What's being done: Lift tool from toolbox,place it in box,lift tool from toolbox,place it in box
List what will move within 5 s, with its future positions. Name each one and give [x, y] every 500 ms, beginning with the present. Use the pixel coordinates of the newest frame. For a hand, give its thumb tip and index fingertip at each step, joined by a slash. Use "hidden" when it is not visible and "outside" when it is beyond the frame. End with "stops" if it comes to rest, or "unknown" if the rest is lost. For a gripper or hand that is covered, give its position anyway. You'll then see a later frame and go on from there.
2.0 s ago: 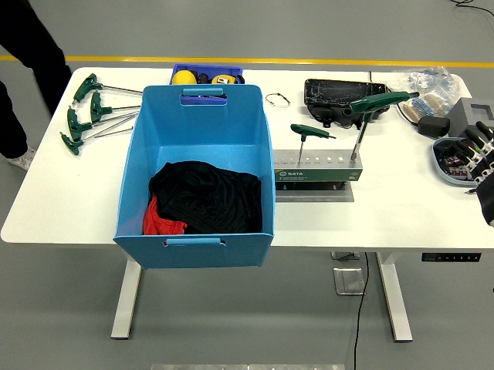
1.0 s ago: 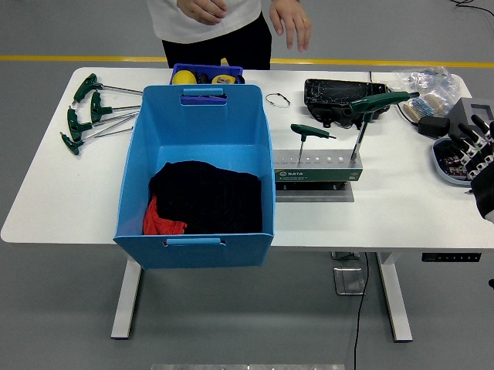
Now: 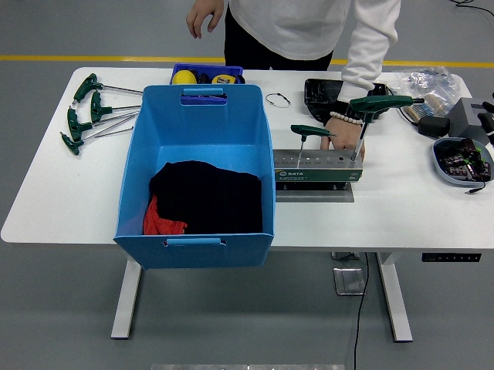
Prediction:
large green T-handle hex key: [375, 125] [374, 125] [374, 125] [373, 125] [372, 125] [372, 125] [372, 125] [372, 125] [372, 125] [373, 123] [380, 116]
five-fingered robot hand: [480, 116]/[492, 94] [427, 119]/[462, 50] [359, 133]/[361, 67] [345, 131]/[342, 80] [355, 129]/[361, 95] [352, 129]/[366, 95] [356, 128]/[372, 94] [354, 125]/[369, 94] [350, 121]/[367, 94] [350, 118]/[369, 93] [358, 112]/[377, 86]
human hand on the left: [210, 31]/[199, 38] [213, 18]/[205, 22] [219, 17]/[210, 22] [218, 16]/[211, 20] [218, 16]/[211, 19] [216, 16]/[208, 20] [215, 16]/[208, 20] [216, 18]/[208, 22] stops

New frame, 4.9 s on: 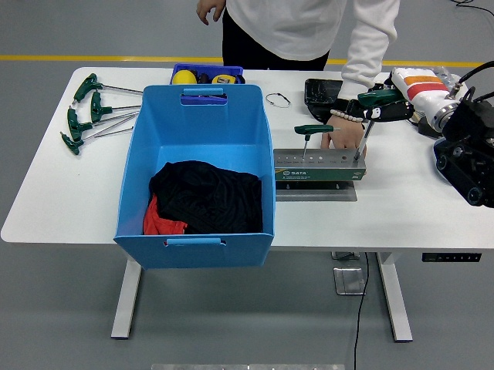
large green T-handle hex key: [379, 118] [383, 97] [389, 39] [292, 4] [206, 91] [206, 156] [179, 202] [170, 216] stops
five-fingered robot hand: [357, 114]/[375, 88] [364, 94]/[383, 67] [368, 32]/[386, 3] outside [162, 103]/[181, 55] [190, 159]/[204, 130] [200, 170]/[203, 141] [206, 163]/[210, 133] [240, 150]/[249, 120] [265, 150]/[275, 122] [275, 159]/[288, 133]
human hand on the left: [215, 21]/[208, 25] [212, 22]/[205, 26] [211, 26]/[205, 31] [210, 32]/[203, 37] [210, 28]/[202, 34] [209, 27]/[203, 32] [209, 26]/[204, 31] [210, 27]/[204, 31] [209, 26]/[204, 30] [209, 24]/[203, 28] [208, 22]/[202, 26]
human hand on the right: [323, 146]/[326, 154] [321, 131]/[321, 139] [304, 62]/[299, 69] [284, 49]/[290, 55] [286, 130]/[297, 136] [287, 146]/[299, 152] [287, 146]/[299, 152] stops

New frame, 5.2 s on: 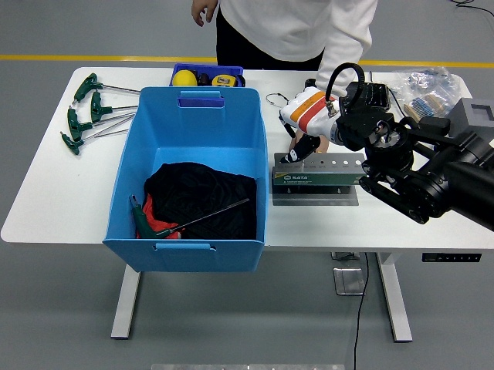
small green T-handle hex key: [306, 143] [308, 147] [309, 149] [310, 150] [313, 147] [316, 138] [305, 115] [259, 106] [216, 152] [218, 199] [218, 206]
five-fingered robot hand: [280, 161]/[294, 137] [290, 170]/[302, 145] [291, 174]/[304, 150] [296, 177]/[310, 153] [295, 169]/[312, 148] [294, 153]/[316, 136] [279, 126]/[306, 108] [231, 121]/[260, 99] [195, 152]/[203, 119] [210, 166]/[186, 113] [238, 164]/[220, 101]
human hand on the left: [208, 22]/[202, 25] [208, 22]/[202, 25] [209, 21]/[204, 25] [208, 22]/[202, 26] [207, 23]/[200, 27] [208, 25]/[201, 29] [212, 26]/[206, 30] [213, 17]/[207, 21] [208, 5]/[203, 9] outside outside
human hand on the right: [290, 151]/[299, 156] [290, 152]/[299, 156] [291, 152]/[300, 156] [292, 152]/[300, 156] [296, 152]/[304, 157] [301, 151]/[309, 155] [302, 147]/[309, 152] [294, 140]/[303, 148] [266, 96]/[276, 104] [205, 39]/[212, 39] [168, 34]/[174, 34]

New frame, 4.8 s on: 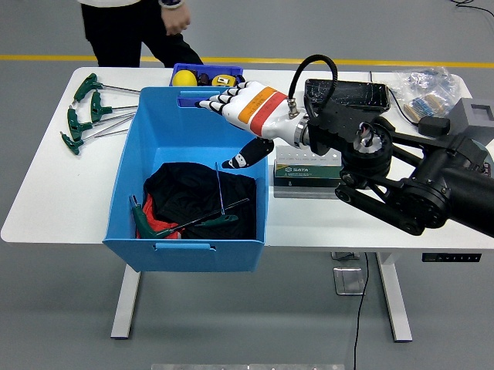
five-fingered robot hand: [222, 165]/[197, 104] [262, 163]/[255, 97] [366, 144]/[369, 113] [492, 146]/[490, 127] [492, 142]/[491, 125] [492, 138]/[492, 124] [492, 135]/[489, 121] [492, 126]/[480, 116] [492, 120]/[475, 112] stops

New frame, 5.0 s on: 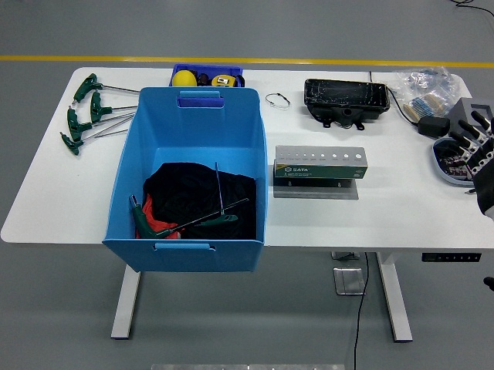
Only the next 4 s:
five-fingered robot hand: [492, 120]/[473, 113] [492, 118]/[472, 111] [492, 125]/[476, 118] [491, 128]/[470, 122] [483, 133]/[460, 128] [482, 135]/[459, 129] [482, 134]/[457, 130] [478, 137]/[455, 134] [473, 140]/[450, 138]

